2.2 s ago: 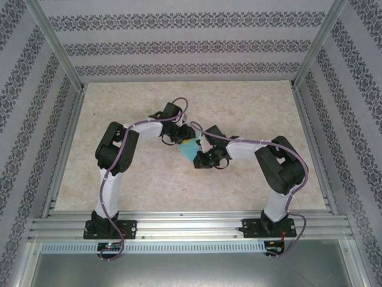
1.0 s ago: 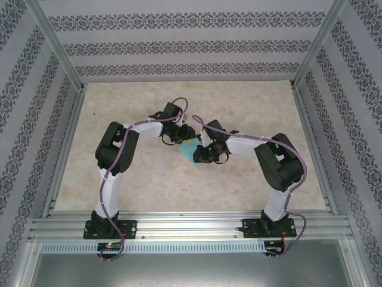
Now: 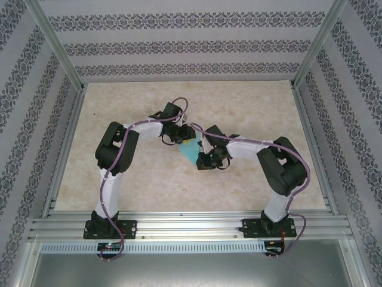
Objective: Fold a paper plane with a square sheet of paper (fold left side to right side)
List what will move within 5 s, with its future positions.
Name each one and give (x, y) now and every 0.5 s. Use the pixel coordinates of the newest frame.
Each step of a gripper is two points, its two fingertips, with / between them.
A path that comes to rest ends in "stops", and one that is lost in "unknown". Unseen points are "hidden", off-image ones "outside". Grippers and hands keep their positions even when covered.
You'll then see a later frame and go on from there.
light blue paper: (192, 148) (192, 148) (192, 148) (192, 148) (193, 147) (196, 127) (199, 105) (199, 109) (199, 115) (200, 123) (201, 136)
robot's left gripper: (189, 141)/(194, 138) (188, 138)/(195, 135) (181, 137)/(187, 131) (189, 140)/(193, 136) (193, 136)/(194, 136) (196, 104)/(196, 103) (197, 91)/(198, 91) (199, 101)/(199, 100) (198, 102)/(200, 101) (173, 101)/(183, 97) (119, 119)/(137, 112)
robot's right gripper: (198, 169)/(200, 169) (207, 157)/(209, 157) (215, 144)/(221, 145) (216, 145)/(222, 145) (216, 141)/(228, 144) (211, 135)/(218, 140) (203, 129)/(204, 132) (201, 123)/(200, 125) (201, 128)/(202, 128) (200, 134)/(201, 134) (209, 146)/(211, 146)

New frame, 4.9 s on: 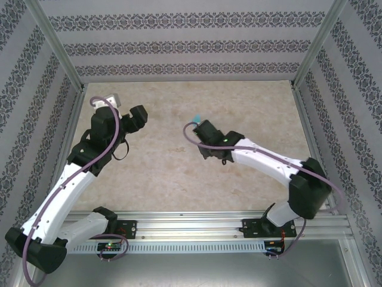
light blue paper: (201, 134) (199, 145) (197, 148) (197, 148) (198, 148) (200, 151) (201, 150) (202, 150) (203, 149) (203, 152) (202, 154)
robot's left gripper: (124, 116)/(142, 109) (109, 123)/(129, 114) (116, 125)/(136, 115) (160, 134)/(174, 128) (186, 143)/(198, 138) (197, 144)/(199, 143) (198, 141)/(198, 141) (200, 140)/(200, 140) (200, 140)/(200, 140) (197, 142)/(200, 141) (175, 140)/(185, 139)
robot's right gripper: (208, 145)/(209, 145) (205, 152)/(206, 150) (195, 165)/(206, 153) (213, 143)/(235, 139) (222, 140)/(241, 141) (225, 139)/(240, 144) (217, 139)/(224, 143) (210, 139)/(214, 141) (210, 140)/(211, 141) (208, 144)/(208, 144) (209, 147)/(209, 147)

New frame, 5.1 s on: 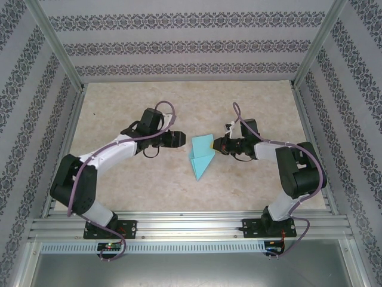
light blue paper: (202, 155) (200, 153) (202, 150) (203, 150) (198, 154) (197, 154) (193, 152) (187, 148) (194, 156) stops
robot's left gripper: (174, 140)/(185, 140) (179, 151)/(190, 153) (179, 150)/(190, 152) (178, 150)/(191, 152) (180, 152)/(191, 154) (190, 163)/(200, 164) (181, 148)/(197, 150) (168, 143)/(185, 143) (173, 152)/(186, 153) (187, 157)/(194, 157) (189, 159)/(195, 159)
robot's right gripper: (210, 147)/(210, 147) (207, 145)/(207, 145) (208, 141)/(208, 141) (208, 140)/(208, 140) (203, 148)/(203, 148) (204, 148)/(204, 148) (201, 142)/(201, 142) (191, 139)/(191, 139) (203, 149)/(203, 149) stops

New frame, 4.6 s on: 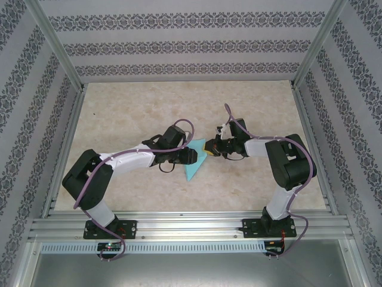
robot's right gripper: (202, 150)/(202, 150) (203, 151)/(203, 151) (203, 151)/(203, 151) (202, 148)/(207, 152) (211, 156)/(213, 157) (208, 161)/(210, 163) (210, 163)/(211, 163) (203, 158)/(204, 159) (199, 156)/(200, 157) (200, 158)/(205, 162) (199, 158)/(203, 162)

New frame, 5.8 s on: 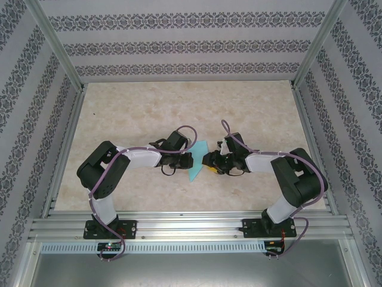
robot's right gripper: (201, 164)/(207, 168) (196, 163)/(200, 166) (195, 163)/(197, 164) (197, 164)/(197, 164) (194, 164)/(196, 165) (208, 157)/(212, 159) (206, 164)/(207, 165) (200, 161)/(202, 162) (196, 159)/(198, 161) (195, 160)/(197, 162) (196, 159)/(201, 162)

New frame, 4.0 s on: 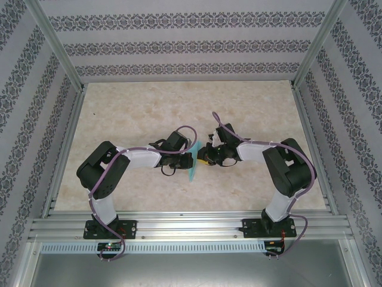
robot's left gripper: (190, 164)/(191, 164) (189, 164)/(191, 164) (189, 164)/(191, 164) (189, 164)/(191, 164) (189, 164)/(191, 164) (189, 164)/(191, 164) (189, 164)/(191, 164) (189, 164)/(191, 164) (189, 164)/(191, 164) (182, 158)/(187, 156) (187, 154)/(190, 150)

